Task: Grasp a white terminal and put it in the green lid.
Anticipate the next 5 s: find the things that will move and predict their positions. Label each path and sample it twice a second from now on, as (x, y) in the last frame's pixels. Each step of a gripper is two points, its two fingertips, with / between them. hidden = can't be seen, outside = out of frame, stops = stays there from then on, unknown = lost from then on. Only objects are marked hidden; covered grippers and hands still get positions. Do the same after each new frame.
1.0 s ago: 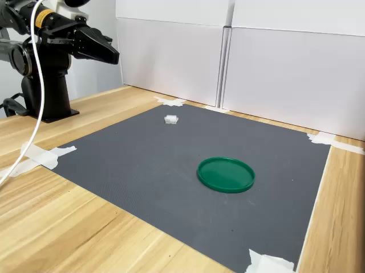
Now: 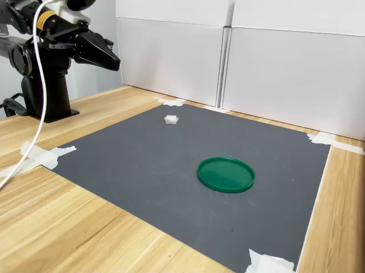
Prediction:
white terminal block: (171, 119) (171, 119) (171, 119) (171, 119) (171, 119) (171, 119) (171, 119) (171, 119) (171, 119) (171, 119) (182, 108)
gripper: (118, 70)/(118, 70) (129, 47)/(129, 47) (149, 63)/(149, 63) (159, 61)/(159, 61) (150, 72)/(162, 74) (153, 76)/(174, 82) (157, 91)/(178, 101) (154, 105)/(175, 114) (157, 108)/(178, 118) (159, 114)/(177, 123) (162, 114)/(173, 119)

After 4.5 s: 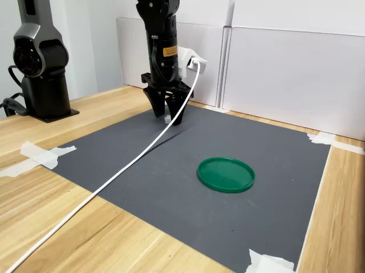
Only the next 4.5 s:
white terminal block: (171, 119) (182, 108) (193, 96) (198, 102) (216, 148) (225, 157) (230, 177) stops
gripper: (159, 114)/(177, 123) (162, 114)/(173, 119) (196, 76)/(207, 79) (194, 99)/(202, 106) (209, 142)/(219, 153) (216, 149)/(227, 162) (217, 135)/(237, 154) (253, 10)/(255, 9) outside outside

